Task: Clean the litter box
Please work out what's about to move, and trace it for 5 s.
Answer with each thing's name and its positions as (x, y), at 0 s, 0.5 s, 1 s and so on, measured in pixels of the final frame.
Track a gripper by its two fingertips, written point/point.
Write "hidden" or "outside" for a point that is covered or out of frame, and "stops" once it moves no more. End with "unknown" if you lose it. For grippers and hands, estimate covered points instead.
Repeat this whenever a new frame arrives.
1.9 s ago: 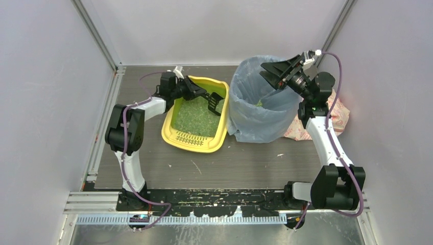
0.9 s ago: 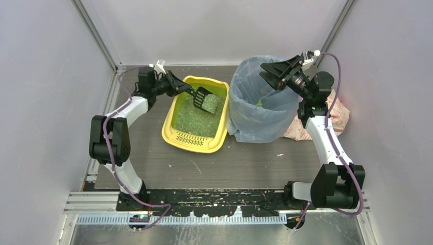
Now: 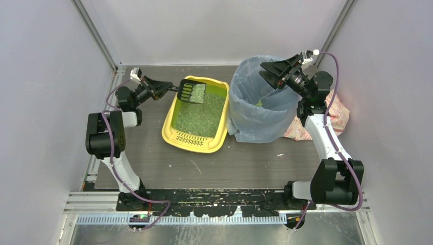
black slotted litter scoop: (189, 90) (188, 90) (191, 93) (193, 93) (194, 99) (189, 107) (180, 106) (185, 101) (185, 101) (182, 102) (181, 106)
robot's left gripper: (173, 84)/(172, 83) (173, 83)/(173, 82) (176, 88)/(175, 87) (179, 87)/(179, 86) (183, 84)/(184, 83) (180, 93)/(182, 93) (173, 92)/(175, 91) (180, 87)/(182, 87) (181, 87)/(183, 86) (179, 88)/(181, 88) (181, 91)/(183, 91)
robot's right gripper: (262, 64)/(260, 71) (262, 63)/(260, 71) (261, 63)/(259, 70) (261, 61)/(259, 69) (261, 58)/(259, 66) (258, 50)/(256, 58) (266, 31)/(260, 36) (261, 36)/(255, 42) (244, 45)/(240, 53) (246, 38)/(242, 44) (243, 40)/(240, 47)

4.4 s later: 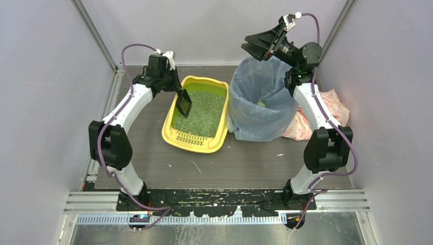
black slotted litter scoop: (183, 101) (181, 106) (184, 109) (191, 111) (195, 112) (193, 111) (192, 107) (193, 103) (193, 91) (190, 89) (189, 85)
robot's left gripper: (179, 87)/(181, 87) (181, 91)/(183, 92) (186, 96)/(188, 96) (194, 98)/(196, 98) (192, 98)/(194, 98) (189, 100)/(190, 99) (186, 98)/(188, 97) (180, 92)/(181, 91) (177, 82)/(178, 81) (174, 82)/(174, 81) (173, 77)/(173, 76)
robot's right gripper: (246, 38)/(242, 45) (244, 39)/(240, 46) (243, 41)/(239, 48) (242, 44)/(239, 51) (242, 48)/(239, 55) (242, 48)/(239, 55) (242, 48)/(239, 55) (241, 46)/(238, 53) (240, 46)/(238, 53) (240, 46)/(237, 53) (241, 41)/(237, 49)

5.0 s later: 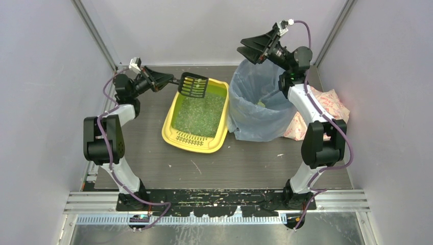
black slotted litter scoop: (189, 85) (192, 74) (209, 65) (226, 65) (238, 70) (251, 75) (233, 57) (210, 62) (198, 93) (198, 106) (197, 107)
robot's left gripper: (173, 77)/(173, 76) (174, 69)/(174, 68) (192, 52)/(192, 51) (216, 47)/(217, 46) (238, 59)/(239, 59) (248, 59)/(249, 61) (235, 45)/(236, 46) (179, 48)/(180, 47) (185, 82)/(187, 81) (182, 90)/(196, 83) (167, 96)/(183, 90)
robot's right gripper: (241, 41)/(237, 48) (241, 39)/(238, 46) (244, 32)/(239, 40) (253, 24)/(248, 30) (281, 15)/(273, 22) (289, 14)/(278, 20) (290, 14)/(278, 20) (283, 18)/(272, 24) (278, 26)/(268, 34) (278, 31)/(269, 38) (267, 35)/(259, 42)

